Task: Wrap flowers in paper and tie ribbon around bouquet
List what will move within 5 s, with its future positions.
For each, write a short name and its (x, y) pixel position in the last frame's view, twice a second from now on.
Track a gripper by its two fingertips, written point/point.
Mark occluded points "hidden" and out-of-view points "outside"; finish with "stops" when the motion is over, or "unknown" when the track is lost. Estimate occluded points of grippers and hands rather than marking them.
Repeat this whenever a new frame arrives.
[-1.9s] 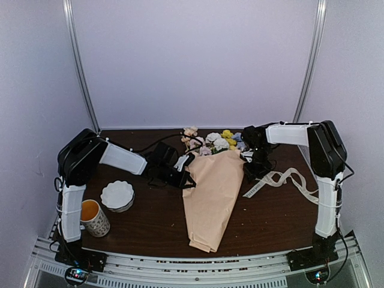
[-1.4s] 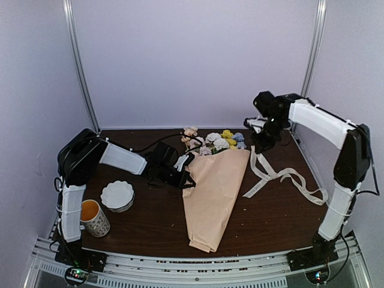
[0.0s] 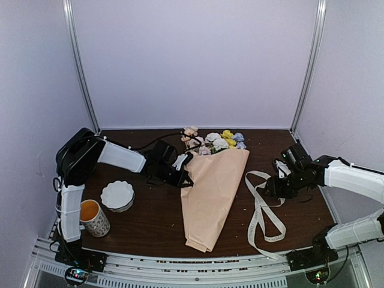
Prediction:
white printed ribbon: (263, 212) (263, 212) (263, 212) (263, 212) (263, 212) (263, 212) (264, 212) (262, 213) (256, 213) (250, 214) (239, 209)
robot's left gripper: (192, 184)/(192, 184) (190, 184)/(190, 184) (190, 184)/(190, 184) (190, 184)/(190, 184) (191, 164)/(196, 168) (254, 232)/(248, 249) (260, 234)/(254, 249) (251, 241)/(250, 243) (219, 243)/(219, 243) (172, 251)/(172, 251) (155, 191)/(155, 191)
robot's right gripper: (262, 194)/(274, 194) (227, 201)/(242, 203) (214, 199)/(226, 206) (215, 201)/(216, 202) (215, 201)/(215, 201) (211, 199)/(211, 199) (212, 200)/(212, 200) (213, 201)/(213, 201) (215, 197)/(215, 197) (218, 194)/(218, 194) (220, 194)/(220, 194)

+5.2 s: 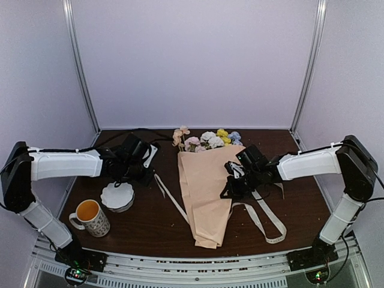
white printed ribbon: (235, 207) (202, 206) (207, 207) (212, 207) (219, 207) (225, 207) (226, 206) (226, 204) (227, 203) stops
robot's left gripper: (151, 173)/(151, 173) (141, 112)/(141, 112) (162, 109)/(162, 109) (149, 113)/(149, 113) (151, 100)/(151, 100) (213, 171)/(213, 171) (206, 192)/(206, 192) stops
robot's right gripper: (221, 197)/(221, 197) (221, 200)/(221, 200) (221, 201)/(221, 201) (220, 199)/(220, 199) (221, 198)/(221, 198) (221, 202)/(222, 202) (235, 187)/(245, 188) (240, 177)/(254, 176) (252, 169)/(266, 172) (245, 168)/(256, 177) (247, 173)/(249, 175)

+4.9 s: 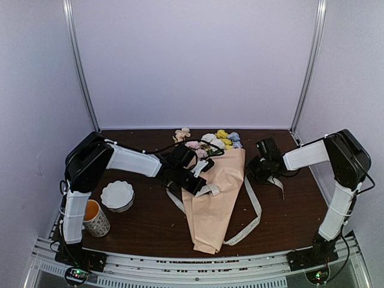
white printed ribbon: (227, 203) (234, 186) (232, 183) (219, 197) (218, 195) (216, 194) stops
robot's left gripper: (209, 193)/(209, 193) (207, 193)/(207, 193) (206, 192)/(206, 192) (202, 191)/(202, 191) (199, 184)/(199, 184) (198, 181)/(198, 181) (201, 181)/(201, 181) (201, 182)/(201, 182) (201, 181)/(201, 181) (201, 178)/(203, 181) (198, 175)/(201, 188)
robot's right gripper: (246, 171)/(249, 176) (272, 159)/(272, 160) (282, 76)/(282, 76) (211, 163)/(211, 163) (201, 169)/(201, 169) (182, 166)/(189, 168) (199, 149)/(207, 152) (210, 180)/(220, 181) (207, 193)/(217, 193) (215, 189)/(215, 189) (232, 161)/(233, 161)

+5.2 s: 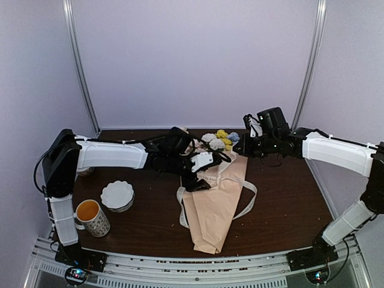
white printed ribbon: (217, 191) (217, 190) (213, 191) (209, 192) (208, 196) (207, 196) (205, 196) (204, 196) stops
robot's left gripper: (207, 170)/(209, 188) (208, 180)/(209, 192) (205, 186)/(205, 186) (204, 173)/(204, 173) (202, 177)/(202, 177) (202, 177)/(202, 177) (204, 175)/(204, 175) (204, 179)/(204, 179) stops
robot's right gripper: (235, 149)/(235, 149) (236, 143)/(236, 143) (222, 165)/(222, 165) (211, 190)/(213, 190) (213, 191)/(221, 190) (221, 182)/(229, 182) (202, 204)/(205, 203) (208, 192)/(213, 193) (219, 186)/(228, 186) (213, 192)/(223, 191) (208, 206)/(214, 204)

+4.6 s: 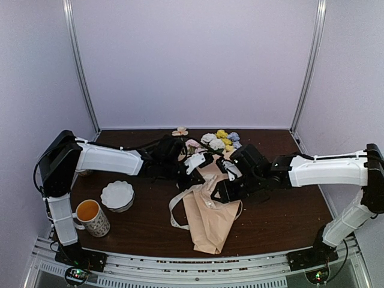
white printed ribbon: (203, 198) (203, 198) (204, 198) (205, 197) (205, 197) (205, 197) (205, 197) (204, 197) (198, 193) (190, 190) (190, 190)
robot's left gripper: (204, 182)/(204, 182) (204, 181)/(204, 181) (203, 182)/(203, 182) (203, 182)/(203, 182) (203, 182)/(203, 182) (203, 182)/(203, 182) (203, 183)/(203, 183) (203, 182)/(203, 183) (190, 157)/(197, 167) (165, 177)/(174, 184) (150, 178)/(163, 186)
robot's right gripper: (212, 197)/(222, 195) (211, 205)/(212, 205) (222, 197)/(222, 197) (230, 186)/(235, 186) (226, 180)/(237, 180) (224, 200)/(232, 202) (217, 194)/(225, 197) (219, 200)/(219, 200) (220, 199)/(220, 199) (219, 200)/(220, 200) (218, 197)/(218, 197)

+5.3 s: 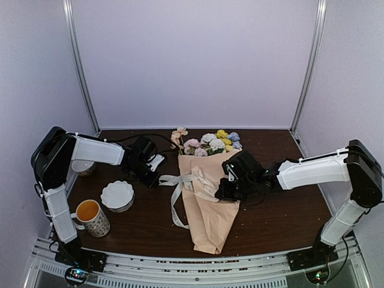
paper-wrapped flower bouquet: (212, 184) (212, 184) (212, 183) (212, 183) (211, 177) (213, 168) (219, 165) stops
white printed ribbon: (188, 189) (195, 182) (198, 177) (196, 175) (202, 180) (212, 185) (216, 184) (226, 186) (222, 183) (209, 182) (208, 185)
robot's left gripper: (157, 184)/(158, 185) (156, 183)/(156, 183) (155, 172)/(155, 172) (175, 150)/(175, 150) (160, 143)/(160, 143) (109, 163)/(109, 163) (102, 167)/(102, 167) (144, 153)/(144, 153) (205, 128)/(210, 153) (229, 126)/(232, 138) (225, 122)/(225, 122)
robot's right gripper: (216, 195)/(216, 195) (233, 160)/(233, 160) (235, 148)/(236, 148) (189, 126)/(189, 125) (200, 122)/(201, 122) (330, 179)/(330, 179) (342, 193)/(342, 193) (322, 164)/(322, 164) (260, 83)/(260, 83) (228, 85)/(228, 85) (230, 157)/(236, 154)

